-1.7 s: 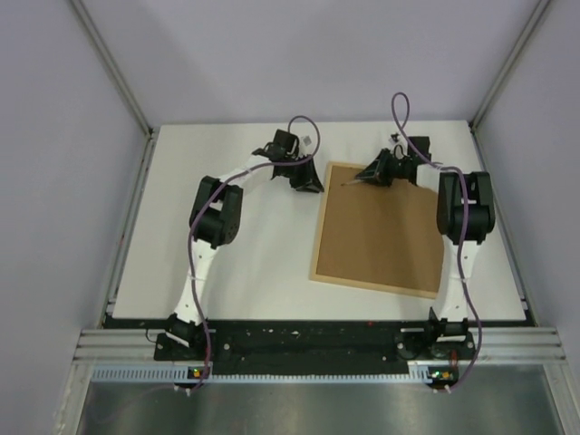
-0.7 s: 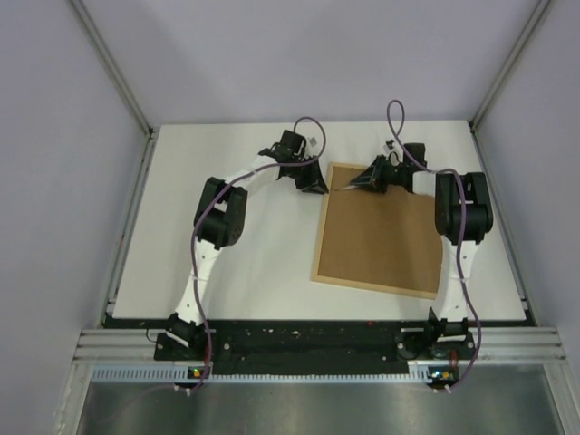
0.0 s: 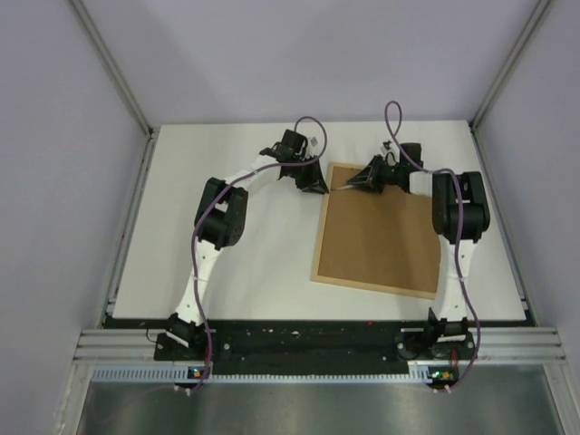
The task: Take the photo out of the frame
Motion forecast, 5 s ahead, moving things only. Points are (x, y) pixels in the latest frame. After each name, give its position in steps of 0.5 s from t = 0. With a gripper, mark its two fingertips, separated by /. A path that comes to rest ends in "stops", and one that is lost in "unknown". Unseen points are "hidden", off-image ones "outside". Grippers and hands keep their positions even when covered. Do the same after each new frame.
thin clear screwdriver: (352, 186) (353, 186) (353, 186) (353, 185) (352, 184) (351, 183) (353, 183) (353, 185) (351, 184) (346, 177) (347, 163)
robot's right gripper: (347, 183)/(348, 185) (346, 182)/(347, 183) (349, 183)/(350, 185) (349, 183)/(350, 184) (347, 182)/(348, 183) (345, 181)/(346, 182) (349, 180)/(350, 182) (348, 182)/(348, 184) (347, 182)/(348, 183) (342, 180)/(343, 181) (328, 174)/(331, 175)

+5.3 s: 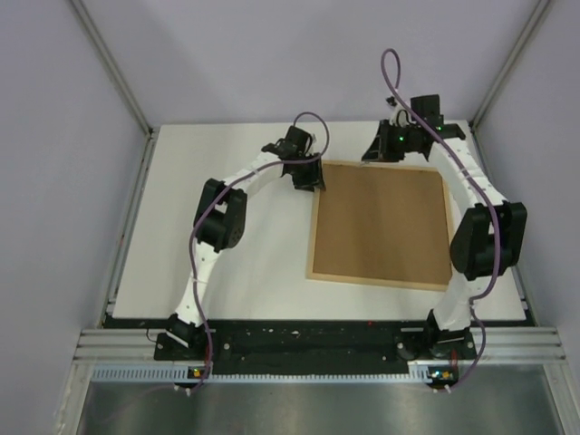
thin clear screwdriver: (372, 158) (372, 180) (372, 203) (372, 208) stops
robot's left gripper: (314, 190)/(325, 189) (321, 189)/(333, 190) (317, 181)/(330, 184) (317, 184)/(329, 189) (313, 182)/(325, 188) (313, 183)/(324, 187) (311, 182)/(320, 185) (314, 183)/(318, 185) (311, 185)/(311, 185) (307, 189)/(314, 189) (309, 188)/(317, 189)
robot's right gripper: (362, 161)/(364, 161) (367, 211)/(369, 211) (365, 210)/(367, 210) (365, 210)/(367, 210) (364, 209)/(366, 209) stops

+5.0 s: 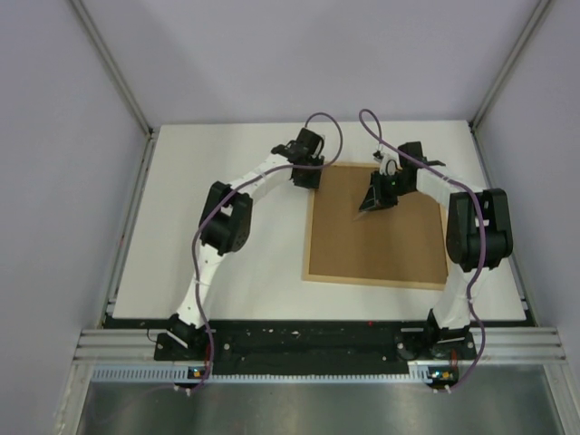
light wooden frame: (377, 224) (377, 224) (377, 224) (377, 223) (376, 223) (376, 223) (376, 223) (345, 223) (309, 222) stops
brown backing board: (377, 224) (377, 224) (377, 224) (377, 223) (376, 223) (376, 223) (376, 223) (345, 223) (309, 222) stops
thin clear screwdriver: (368, 209) (368, 209) (368, 209) (368, 209) (367, 210) (412, 206) (466, 208) (461, 224) (446, 233) stops
robot's left gripper: (310, 188)/(317, 189) (310, 187)/(317, 188) (310, 186)/(316, 188) (312, 183)/(312, 183) (306, 182)/(306, 182) (294, 191)/(306, 190) (301, 199)/(316, 201) (280, 205)/(295, 207) (229, 208)/(244, 210) (229, 210)/(244, 212) (211, 198)/(227, 197)
robot's right gripper: (360, 210)/(362, 211) (360, 210)/(362, 211) (360, 210)/(362, 211) (360, 209)/(361, 210) (359, 210)/(361, 210) (394, 179)/(396, 179) (465, 208)/(468, 208) (462, 236)/(464, 235) (435, 224)/(458, 219) (400, 197)/(419, 178) (321, 266)/(321, 238)

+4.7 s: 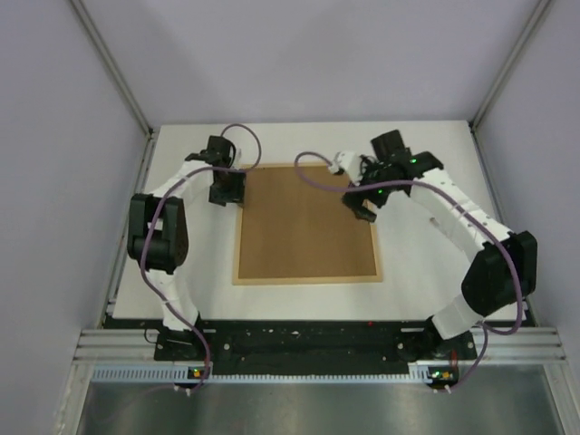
light wooden frame: (306, 222) (306, 222) (306, 222) (306, 221) (305, 219) (304, 214) (306, 208) (311, 208) (312, 204) (310, 197) (308, 192)
brown backing board: (306, 222) (306, 222) (306, 222) (306, 221) (305, 219) (304, 213) (306, 207) (311, 207) (312, 203) (310, 197) (308, 191)
robot's left gripper: (225, 205)/(241, 206) (202, 197)/(218, 195) (205, 210)/(220, 208) (208, 212)/(223, 209) (214, 218)/(228, 215) (226, 224)/(238, 220) (240, 220)/(247, 214) (247, 215)/(250, 211) (249, 210)/(251, 206) (248, 200)/(250, 196) (248, 195)/(249, 192)
robot's right gripper: (359, 215)/(370, 189) (318, 275)/(317, 251) (317, 290)/(315, 271) (315, 284)/(314, 270) (314, 276)/(314, 275) (313, 263)/(313, 262) (314, 251)/(314, 251) (316, 249)/(316, 234) (293, 262)/(290, 231) (296, 265)/(295, 241) (293, 233)/(293, 225)

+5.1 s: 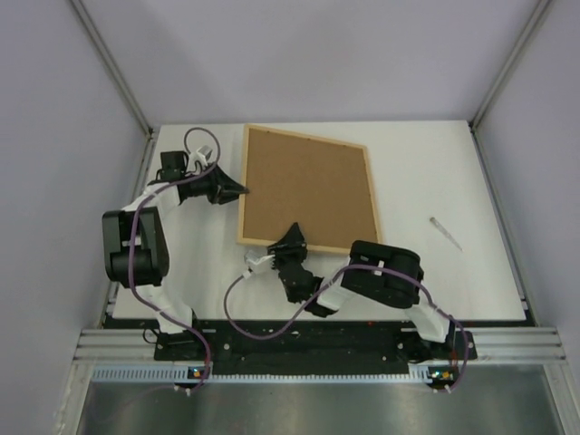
light wooden frame: (307, 191) (306, 186) (268, 159) (301, 148) (303, 199) (330, 207) (333, 211) (332, 211) (331, 209) (314, 200) (263, 188)
brown backing board: (307, 190) (308, 187) hidden hidden hidden hidden hidden hidden hidden hidden (333, 213)
sunset landscape photo with mat: hidden hidden (267, 159) (297, 150) (300, 199) (328, 207) (331, 210) stops
robot's left gripper: (247, 193)/(248, 190) (236, 190)/(240, 179) (152, 168)/(153, 152) (155, 180)/(155, 164) (180, 190)/(185, 175) (240, 208)/(255, 198) (260, 201)/(280, 198) (264, 204)/(277, 203) (265, 205)/(271, 205) (257, 191)/(263, 191) (186, 187)/(193, 186)
robot's right gripper: (294, 226)/(295, 222) (292, 210)/(293, 207) (273, 147)/(276, 143) (342, 131)/(344, 131) (344, 187)/(346, 189) (377, 192)/(389, 201) (389, 195)/(406, 199) (390, 198)/(404, 200) (393, 200)/(395, 200) (392, 178)/(395, 178) (323, 178)/(327, 178)

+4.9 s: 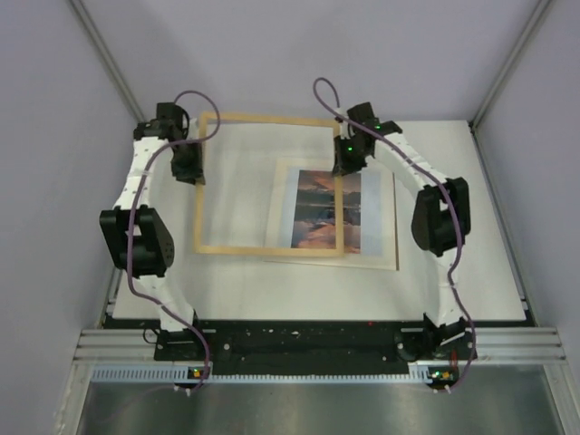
light wooden frame: (269, 185) (216, 213) stops
robot's left gripper: (197, 183)/(204, 182) (144, 208)/(151, 207) (148, 209)/(154, 208) (144, 210)/(154, 208) (145, 201)/(165, 198) (256, 151)/(273, 159) (305, 193)/(319, 203) (305, 198)/(319, 208) (308, 199)/(323, 209) stops
robot's right gripper: (336, 175)/(339, 175) (278, 202)/(281, 201) (278, 214)/(295, 206) (331, 199)/(349, 192) (387, 201)/(404, 206) (385, 192)/(398, 201) (383, 190)/(395, 200) (383, 188)/(394, 198) (380, 188)/(390, 198) (382, 187)/(393, 197) (378, 186)/(388, 196)

